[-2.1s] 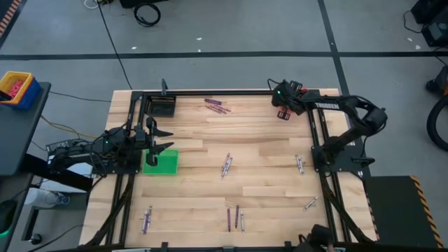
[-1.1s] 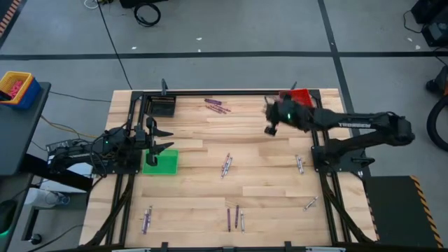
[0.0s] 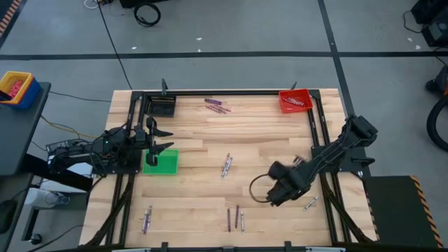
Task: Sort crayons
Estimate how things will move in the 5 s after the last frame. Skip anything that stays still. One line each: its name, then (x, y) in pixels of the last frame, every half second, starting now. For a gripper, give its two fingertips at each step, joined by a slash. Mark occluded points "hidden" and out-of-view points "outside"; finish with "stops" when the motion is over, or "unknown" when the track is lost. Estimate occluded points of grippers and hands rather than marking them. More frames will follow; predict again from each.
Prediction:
silver crayon: (299, 165) hidden (299, 165) (299, 165) hidden hidden (297, 165) (298, 166) (298, 166) (295, 165) (282, 160)
silver crayon: (301, 165) hidden (301, 165) (301, 165) (302, 165) (302, 165) (303, 165) (303, 165) (302, 165) (299, 164) (283, 167)
robot's right gripper: (285, 178)/(286, 176) (300, 167)/(305, 164) (300, 164)/(305, 161) (300, 161)/(305, 158) (298, 165)/(303, 162) (300, 166)/(305, 163) (297, 160)/(302, 158) (301, 166)/(305, 163) (300, 166)/(302, 165) (298, 162)/(299, 161) (280, 156)/(281, 156)

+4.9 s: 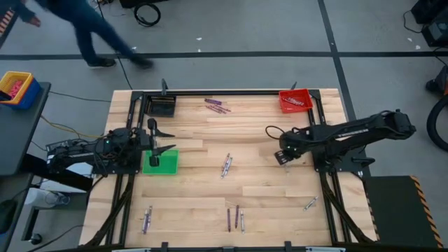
silver crayon: (286, 162) (265, 152) (256, 152) (250, 155) (249, 159) (249, 155) (248, 154) (240, 153) (231, 152) hidden hidden
silver crayon: (286, 167) (272, 169) (267, 169) stops
robot's left gripper: (175, 137)/(176, 145) (166, 133)/(164, 142) (191, 138)/(189, 147) (225, 148)/(223, 156) (236, 150)/(235, 158) (253, 149)/(252, 162) (253, 152)/(253, 158) (252, 154)/(252, 155) (236, 150)/(236, 152) (181, 154)/(181, 155) (156, 157)/(156, 158)
robot's right gripper: (284, 158)/(285, 158) (263, 149)/(264, 148) (254, 143)/(254, 142) (250, 154)/(250, 153) (250, 157)/(250, 155) (249, 155)/(250, 154) (249, 155)/(250, 154) (249, 156)/(250, 151) (259, 169)/(259, 158) (261, 185)/(260, 175) (267, 198)/(263, 188)

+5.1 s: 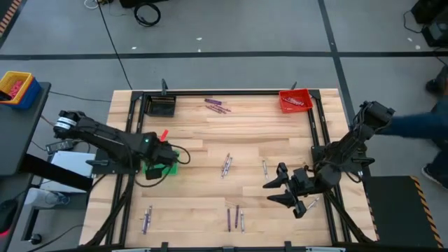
silver crayon: (265, 169) (265, 169) (265, 169) hidden hidden hidden hidden (253, 181) (247, 184) (242, 186) (244, 182)
robot's left gripper: (154, 157)/(154, 158) (157, 156)/(157, 160) (166, 155)/(169, 163) (218, 166)/(220, 175) (231, 174)/(233, 182) (235, 177)/(237, 186) (237, 182)/(239, 191) (243, 183)/(244, 192) (243, 182)/(242, 192) (244, 180)/(242, 190) (249, 180)/(248, 186)
robot's right gripper: (267, 198)/(263, 188) (266, 200)/(263, 189) (245, 184)/(248, 176) (256, 173)/(261, 168) (262, 169)/(269, 166) (263, 169)/(266, 168) (261, 169)/(262, 168) (255, 184)/(256, 182) (247, 195)/(248, 193) (243, 190)/(244, 187) (245, 186)/(246, 183)

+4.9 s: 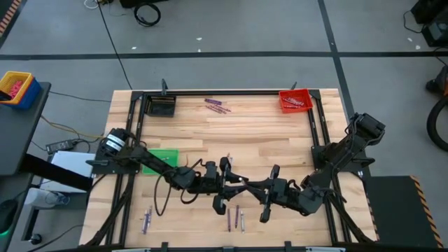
silver crayon: (244, 182) (244, 182) (247, 186) (236, 182) hidden hidden hidden hidden (164, 160) stops
robot's left gripper: (249, 180)/(249, 187) (248, 180)/(248, 185) (249, 183)/(249, 184) (207, 178)/(207, 179) (167, 163)/(167, 164) (168, 158)/(169, 160) (178, 166)/(180, 172) (206, 174)/(207, 182) (211, 177)/(213, 184) stops
robot's right gripper: (244, 186)/(244, 183) (246, 186)/(247, 184) (246, 192)/(247, 186) (269, 201)/(272, 188) (266, 197)/(269, 184) (266, 197)/(269, 185) (266, 211)/(268, 198) (277, 242)/(277, 230) (320, 222)/(318, 212) (314, 209)/(311, 202) (309, 208)/(308, 206)

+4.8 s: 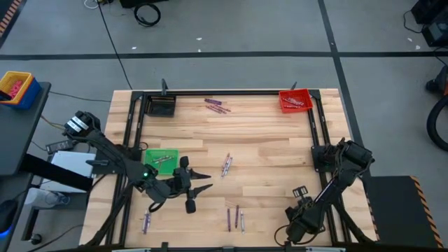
silver crayon: hidden hidden hidden hidden hidden (267, 200) (245, 195) (236, 192) (235, 191) (234, 192) hidden
robot's left gripper: (211, 177)/(213, 184) (212, 176)/(213, 183) (214, 177)/(215, 184) (214, 177)/(216, 184) (214, 177)/(216, 185) (216, 178)/(218, 185) (232, 194)/(231, 203) (238, 190)/(236, 203) (240, 191)/(239, 197) (239, 194)/(239, 196) (194, 176)/(194, 178)
robot's right gripper: (310, 210)/(308, 205) (293, 205)/(293, 204) (291, 210)/(291, 208) (298, 212)/(295, 207) (295, 211)/(294, 210) (277, 207)/(277, 206) (242, 191)/(243, 190) (234, 193)/(235, 192) (233, 190)/(234, 189) (233, 192)/(235, 188) (249, 204)/(251, 194)

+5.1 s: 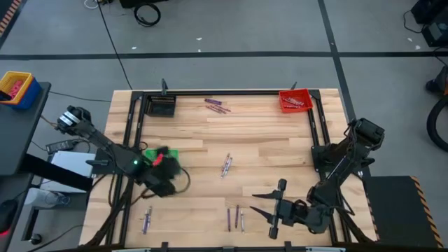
robot's left gripper: (178, 167)/(179, 168) (164, 159)/(164, 160) (158, 162)/(159, 166) (184, 162)/(185, 168) (207, 177)/(207, 183) (208, 175)/(208, 181) (208, 174)/(208, 181) (220, 191)/(219, 198) (217, 178)/(217, 184) (220, 161)/(222, 166) (222, 156)/(225, 159)
robot's right gripper: (250, 206)/(252, 195) (241, 207)/(243, 197) (230, 219)/(230, 210) (248, 234)/(241, 228) (247, 232)/(239, 228) (246, 224)/(242, 222) (245, 228)/(244, 227) (231, 227)/(231, 227) (230, 203)/(230, 202) (230, 178)/(231, 176) (231, 176)/(232, 173)

